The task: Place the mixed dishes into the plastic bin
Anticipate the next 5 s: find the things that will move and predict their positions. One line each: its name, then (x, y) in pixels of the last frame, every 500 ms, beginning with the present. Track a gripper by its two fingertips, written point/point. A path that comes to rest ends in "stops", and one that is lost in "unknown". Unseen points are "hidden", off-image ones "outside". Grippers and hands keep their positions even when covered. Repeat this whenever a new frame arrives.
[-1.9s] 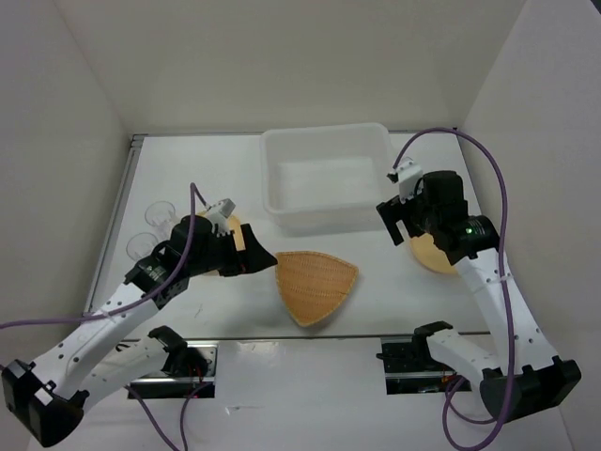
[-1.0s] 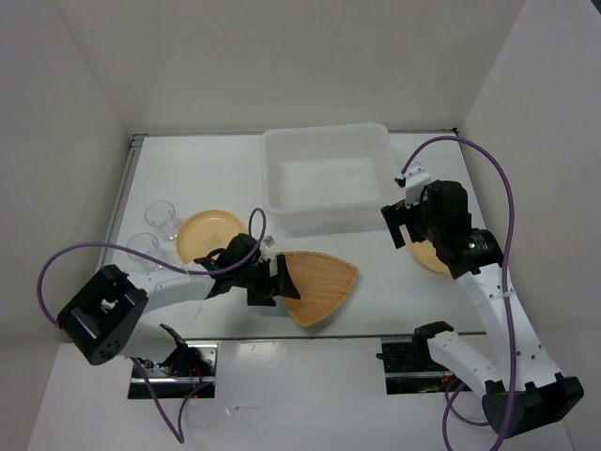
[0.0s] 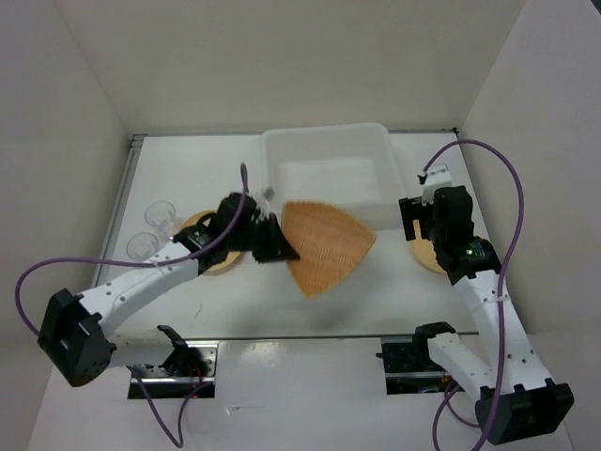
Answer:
triangular woven basket tray: (326, 246) (330, 162) (350, 151) (355, 154) (350, 168) stops
round tan plate: (443, 243) (443, 243) (443, 243) (443, 243) (443, 243) (443, 243) (443, 243) (443, 243) (443, 244) (443, 246) (451, 228)
robot's left gripper: (297, 256)/(297, 256) (318, 164)/(318, 164) (339, 169)/(339, 168) (344, 172)/(345, 171) (338, 189)/(350, 175) (305, 157)/(333, 143) (258, 156)/(291, 150) (223, 198)/(255, 191) (228, 213)/(259, 205) (232, 217)/(262, 207) (226, 238)/(255, 226)
robot's right gripper: (413, 220)/(449, 212) (437, 213)/(475, 214) (440, 209)/(479, 212) (439, 209)/(479, 211) (439, 209)/(479, 211) (425, 212)/(461, 211) (439, 194)/(474, 191) (457, 250)/(489, 251) (447, 257)/(475, 259) (472, 248)/(472, 248) (487, 227)/(487, 227)

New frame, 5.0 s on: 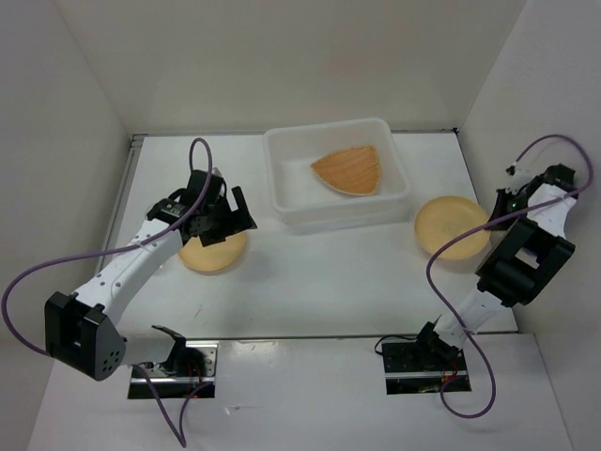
round tan plate: (452, 227) (421, 106) (355, 157) (348, 168) (347, 168) (347, 168) (347, 168) (347, 168) (347, 168) (347, 168) hidden
round tan plate: (211, 241) (211, 241) (211, 241) (211, 241) (211, 241) (214, 239) (222, 233) (221, 199) (247, 107) (333, 147) (351, 162)
robot's left gripper: (226, 238)/(255, 226) (220, 239)/(248, 225) (201, 249)/(227, 230) (195, 267)/(220, 245) (207, 291)/(230, 268) (202, 290)/(215, 261) (209, 269)/(213, 259) (209, 256)/(209, 256) (233, 113)/(233, 113) (312, 160)/(312, 160) (322, 177)/(322, 177)
robot's right gripper: (487, 227)/(487, 227) (459, 90)/(459, 90) (377, 142)/(377, 142) (370, 143)/(381, 139) (395, 131)/(410, 126) (398, 185)/(414, 180) (415, 208)/(432, 207) (421, 223)/(439, 224) (440, 231)/(459, 233) (461, 239)/(481, 242) (460, 237)/(480, 239)

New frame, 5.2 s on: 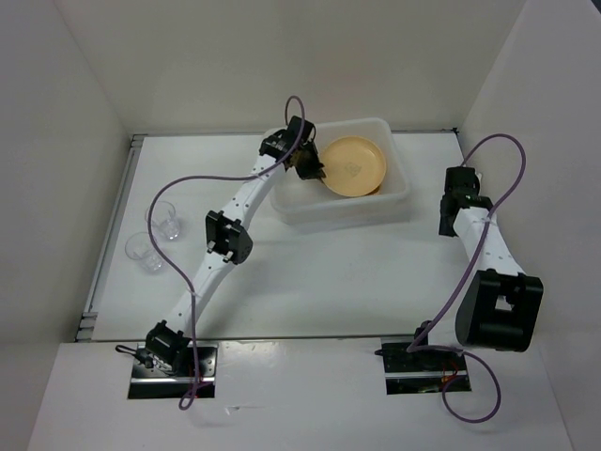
triangular woven basket tray: (348, 170) (349, 172) (349, 172) (349, 172) (349, 177) (345, 189) (342, 198) stops
round tan plate: hidden (348, 171) (348, 171) (348, 171) (349, 176) (345, 186) (342, 195) stops
round tan plate: (352, 166) (349, 166) (349, 166) (349, 167) (350, 171) (346, 181) (343, 189) stops
translucent plastic bin: (336, 174) (336, 174) (336, 174) (336, 174) (334, 177) (329, 187) (325, 195) stops
clear plastic cup: (163, 220) (163, 220) (163, 220) (163, 220) (163, 220) hidden hidden (163, 220) (163, 220) (167, 217) (205, 194)
robot's left gripper: (323, 176)/(323, 176) (302, 173)/(325, 161) (292, 143)/(292, 143) (304, 173)/(304, 173) (291, 216)/(291, 216) (279, 225)/(279, 225) (275, 222)/(275, 222) (201, 159)/(231, 143) (167, 213)/(195, 197) (173, 222)/(195, 210) (196, 165)/(196, 165)
robot's right gripper: (455, 234)/(476, 237) (450, 233)/(470, 234) (425, 155)/(425, 155) (382, 187)/(382, 187) (382, 198)/(382, 198) (380, 209)/(380, 209) (376, 225)/(376, 225) (393, 194)/(419, 184) (422, 225)/(451, 220) (422, 221)/(451, 217) (421, 219)/(450, 215)

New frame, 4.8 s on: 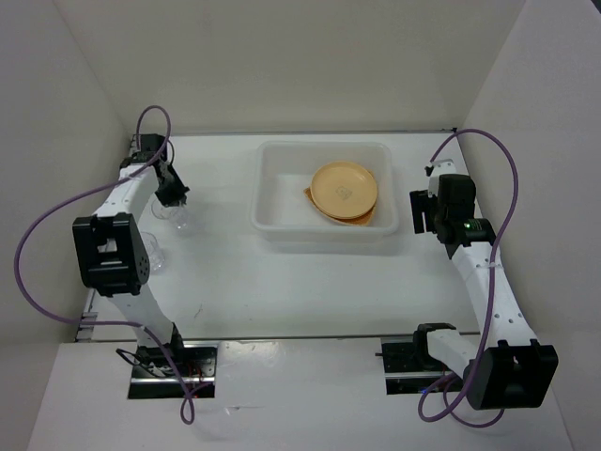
clear plastic cup: (171, 213) (266, 160) (282, 172) (289, 184) (284, 182) (283, 181) (283, 181) (283, 181) (283, 181) hidden hidden
clear plastic cup: (146, 252) (146, 252) (146, 252) (146, 252) (146, 252) (146, 252) (148, 253) (165, 244) (253, 167) (277, 192) (276, 206)
robot's left gripper: (184, 202)/(184, 202) (281, 118)/(281, 118) (292, 175)/(292, 175) (280, 162)/(301, 163) (175, 192)/(209, 179) (151, 257)/(181, 239) (148, 252)/(177, 239) (162, 232)/(162, 232) (263, 133)/(263, 133) (290, 200)/(290, 200) (291, 203)/(291, 203)
robot's right gripper: (422, 219)/(451, 215) (420, 220)/(449, 215) (419, 220)/(449, 215) (419, 220)/(449, 215) (416, 221)/(446, 216) (410, 223)/(438, 216) stops

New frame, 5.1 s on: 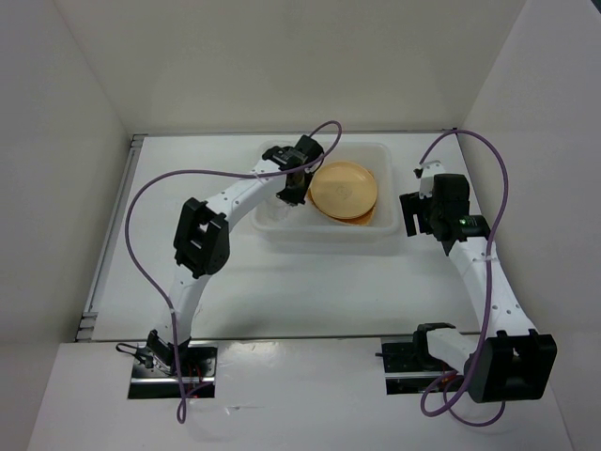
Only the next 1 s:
robot's left gripper: (292, 204)/(292, 204) (283, 176)/(312, 184) (162, 164)/(203, 159)

